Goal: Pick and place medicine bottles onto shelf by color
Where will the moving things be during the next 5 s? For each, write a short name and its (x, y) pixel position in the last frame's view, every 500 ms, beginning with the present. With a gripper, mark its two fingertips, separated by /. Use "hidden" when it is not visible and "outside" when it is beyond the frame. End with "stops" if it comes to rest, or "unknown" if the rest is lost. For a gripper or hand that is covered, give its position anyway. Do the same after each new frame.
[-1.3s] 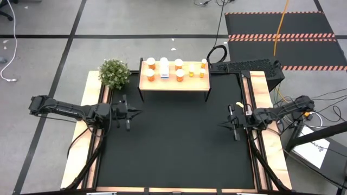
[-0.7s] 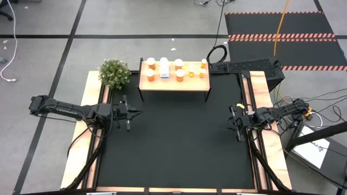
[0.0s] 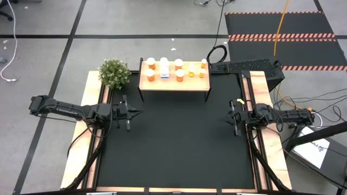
left gripper: (144, 112)/(144, 111) (143, 112)/(143, 112) (140, 117)/(140, 116) (142, 119)/(142, 118) (140, 120)/(140, 120) (138, 119)/(138, 119) (137, 119)/(137, 118) stops

